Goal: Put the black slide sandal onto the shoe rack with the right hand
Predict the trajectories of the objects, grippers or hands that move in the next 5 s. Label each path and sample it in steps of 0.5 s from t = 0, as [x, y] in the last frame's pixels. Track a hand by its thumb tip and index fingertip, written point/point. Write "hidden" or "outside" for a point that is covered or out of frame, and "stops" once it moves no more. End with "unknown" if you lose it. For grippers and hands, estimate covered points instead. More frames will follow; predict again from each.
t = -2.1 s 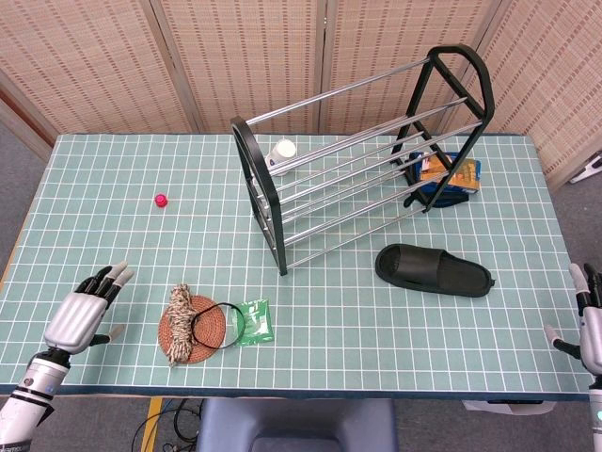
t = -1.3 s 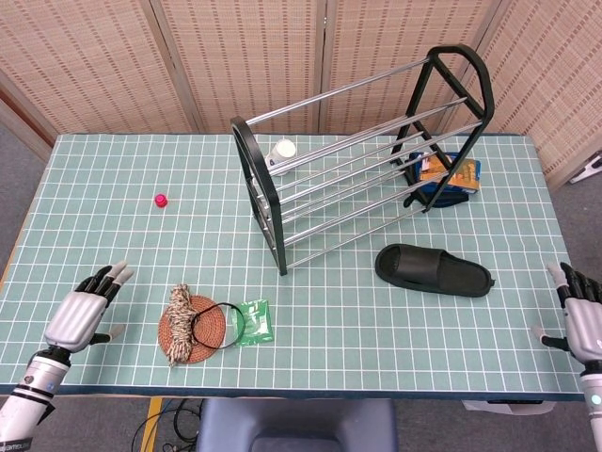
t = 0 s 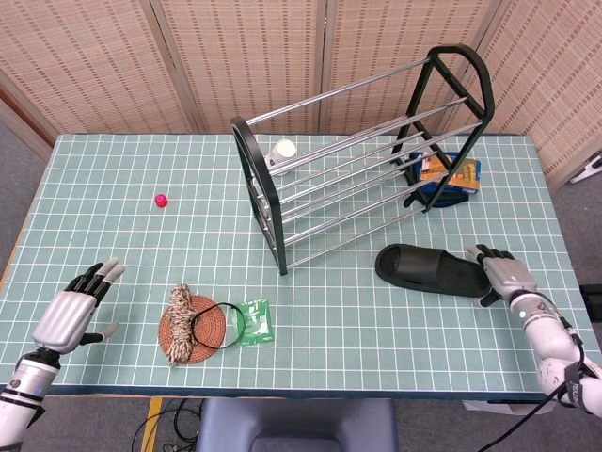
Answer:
black slide sandal: [433, 270] [433, 270] [432, 270] [432, 268] [441, 264] [431, 250] [419, 238] [408, 229] [399, 221] [392, 214] [385, 207]
left robot hand: [117, 324]/[124, 267] [115, 322]/[121, 266] [116, 323]/[122, 266] [116, 323]/[123, 266] [118, 324]/[124, 266] [113, 324]/[118, 266] [109, 324]/[114, 266] [106, 325]/[109, 266] [103, 325]/[105, 266] [99, 325]/[100, 266] [92, 325]/[90, 265]
right robot hand: [473, 300]/[468, 249] [468, 300]/[461, 248] [464, 299]/[460, 255] [465, 297]/[462, 254] [473, 298]/[473, 252] [460, 285]/[463, 240] [445, 273]/[450, 230] [431, 265]/[441, 224] [419, 260]/[432, 220] [411, 254]/[424, 214] [402, 246]/[415, 204]

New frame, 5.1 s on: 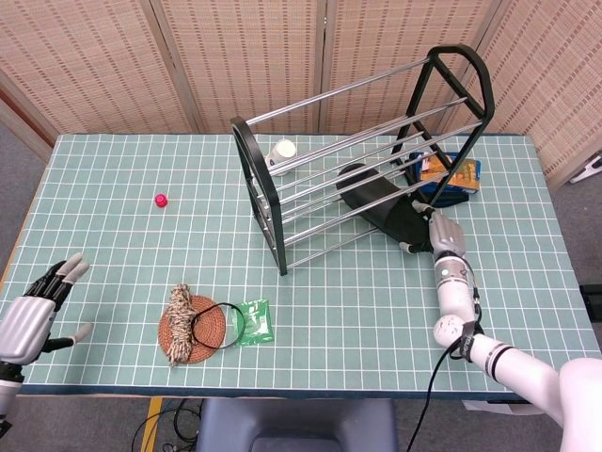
black slide sandal: [384, 205] [387, 209] [387, 200] [387, 192] [384, 190] [374, 187] stops
left robot hand: [90, 325]/[88, 265] [85, 320]/[80, 261] [81, 321]/[74, 262] [79, 323]/[71, 263] [77, 324]/[69, 264] [76, 323]/[67, 263] [78, 323]/[70, 264] [80, 322]/[73, 263] stops
right robot hand: [401, 244]/[413, 202] [401, 249]/[417, 210] [398, 240]/[415, 202] [397, 233]/[416, 197] [395, 232]/[414, 196] [395, 230]/[420, 187] [397, 243]/[415, 194] [406, 248]/[426, 201] [411, 249]/[430, 201] [407, 246]/[425, 200] [400, 248]/[415, 202]

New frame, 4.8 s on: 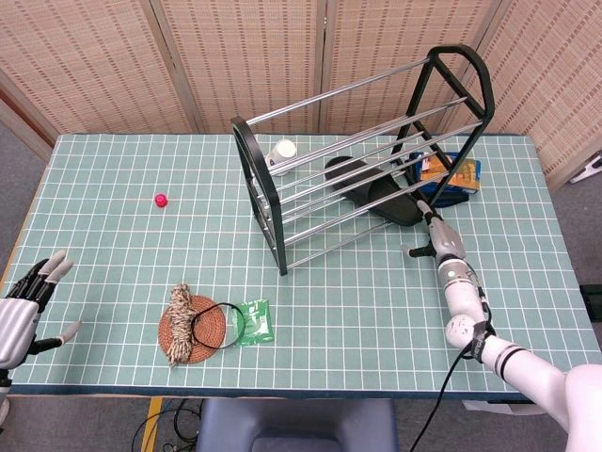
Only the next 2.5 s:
black slide sandal: [373, 190] [366, 187] [366, 180] [363, 185] stops
left robot hand: [80, 321]/[72, 262] [84, 320]/[76, 261] [77, 322]/[67, 262] [77, 322]/[66, 262] [80, 319]/[71, 260] [95, 320]/[94, 261]
right robot hand: [404, 247]/[420, 202] [395, 250]/[407, 203] [385, 254]/[398, 206] [388, 262]/[402, 213] [431, 266]/[447, 213] [499, 291]/[523, 236]

